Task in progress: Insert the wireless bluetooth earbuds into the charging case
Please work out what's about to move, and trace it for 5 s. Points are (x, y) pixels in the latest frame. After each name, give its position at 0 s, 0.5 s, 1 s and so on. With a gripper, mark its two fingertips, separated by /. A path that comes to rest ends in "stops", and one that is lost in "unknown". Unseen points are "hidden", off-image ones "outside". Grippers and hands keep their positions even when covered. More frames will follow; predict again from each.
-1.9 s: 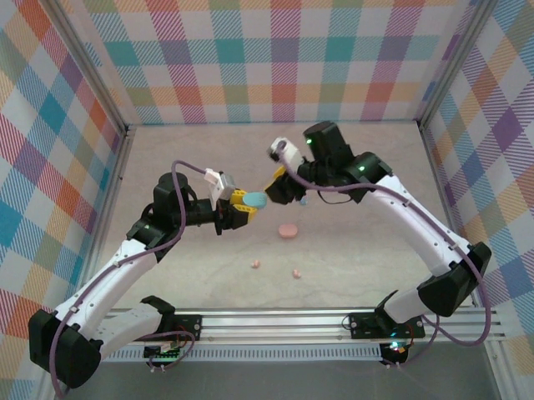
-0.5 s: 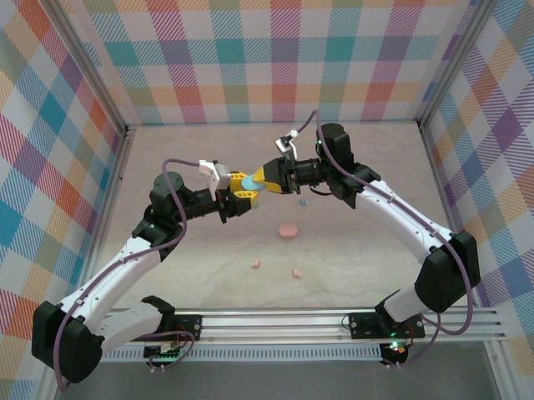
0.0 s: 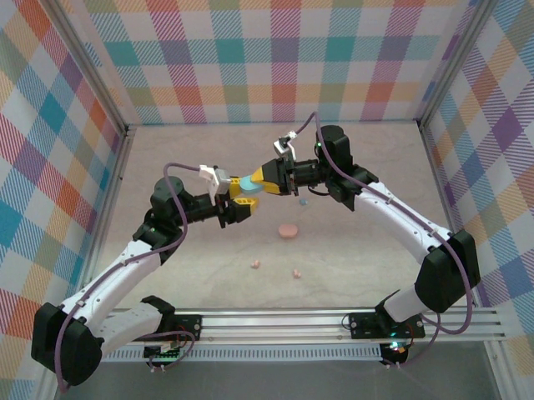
robot's right gripper: (254, 179)/(256, 184) (254, 181)/(256, 185) (254, 181)/(256, 186) (254, 183)/(256, 187) (254, 182)/(256, 186) (254, 182)/(256, 186) (260, 175)/(264, 186) (264, 197)/(272, 188) (264, 205)/(273, 189) (260, 198)/(269, 182) (261, 195)/(270, 180)

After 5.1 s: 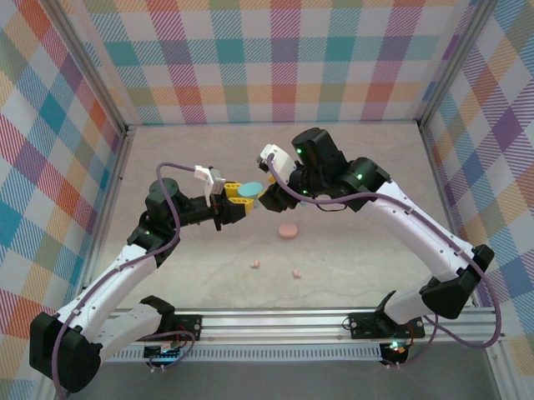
teal charging case: (250, 190) (253, 194) (256, 198) (258, 201) (257, 199) stops
robot's left gripper: (250, 192)/(254, 201) (253, 198)/(256, 206) (256, 201)/(258, 210) (258, 204)/(260, 213) stops
robot's right gripper: (261, 195)/(270, 180) (263, 185)/(274, 170) (266, 212)/(270, 192) (262, 211)/(264, 194) (263, 206)/(266, 193) (270, 184)/(276, 173) (272, 196)/(279, 182) (267, 212)/(273, 193) (267, 205)/(274, 187) (270, 196)/(278, 179) (269, 191)/(277, 175)

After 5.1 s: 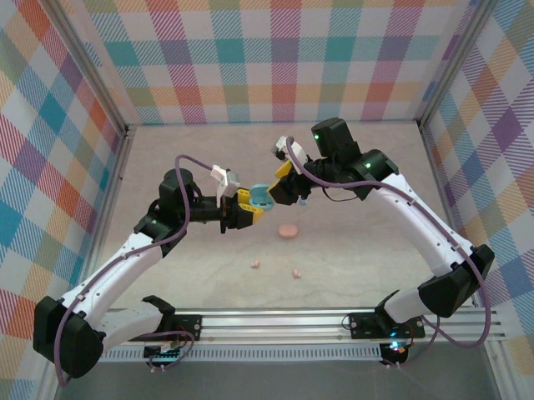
robot's right gripper: (269, 191)/(277, 176) (267, 191)/(277, 178) (282, 169)/(295, 163) (300, 181)/(312, 181) (295, 199)/(303, 196) (298, 201)/(304, 197) (297, 200)/(302, 196) (298, 203)/(304, 199) (295, 203)/(302, 198) (296, 210)/(301, 204) (300, 209)/(304, 202)

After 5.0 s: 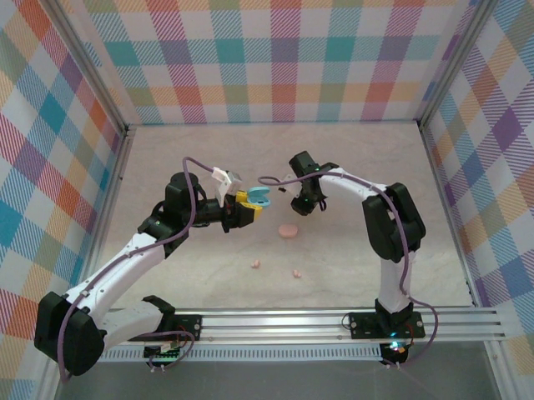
blue earbud: hidden hidden hidden hidden hidden (285, 194) (274, 196) (263, 196) (264, 194) stops
robot's right gripper: (300, 209)/(304, 202) (301, 210)/(305, 204) (302, 209)/(305, 204) (306, 207)/(309, 205) (308, 188)/(311, 187) (299, 190)/(301, 190) (271, 204)/(273, 203) (265, 192)/(267, 192) (268, 195)/(269, 194) (268, 191)/(269, 190) (268, 190)/(269, 189)

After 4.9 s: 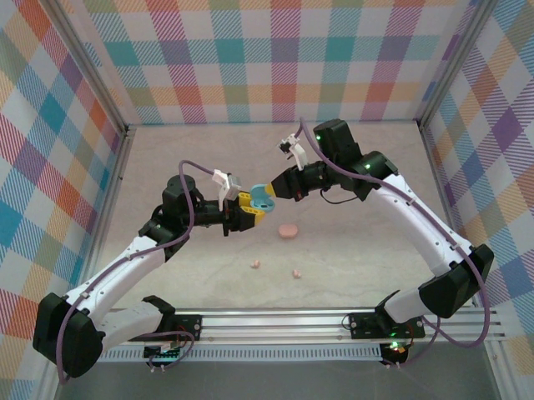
blue earbud: (265, 190) (267, 192) (270, 193) (269, 196) (269, 196) (271, 198) (272, 201) (270, 200) (269, 199) (271, 200) hidden
robot's right gripper: (268, 190)/(269, 189) (269, 192)/(270, 191) (272, 193)/(274, 192) (272, 195)/(273, 194) (271, 195)/(272, 194) (272, 198)/(274, 198) (274, 202)/(276, 201) (272, 202)/(278, 199) (271, 198)/(279, 194) (276, 190)/(286, 185) (285, 190)/(294, 188)

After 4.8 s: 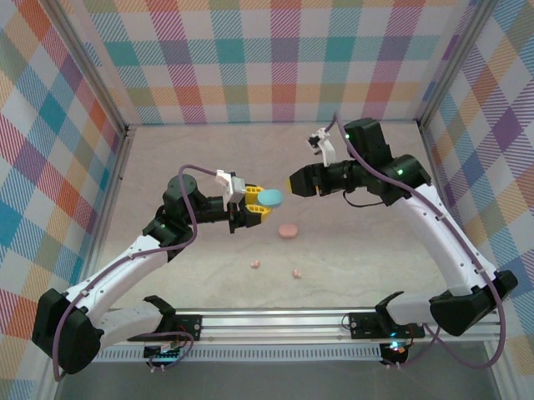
robot's right gripper: (286, 185)/(297, 183) (284, 200)/(291, 197) (278, 204)/(284, 198) (276, 199)/(282, 193) (273, 188)/(281, 184) (274, 186)/(281, 185) (272, 187)/(280, 187) (273, 186)/(281, 187) (278, 198)/(285, 193) (282, 212)/(286, 195) (278, 216)/(279, 199)

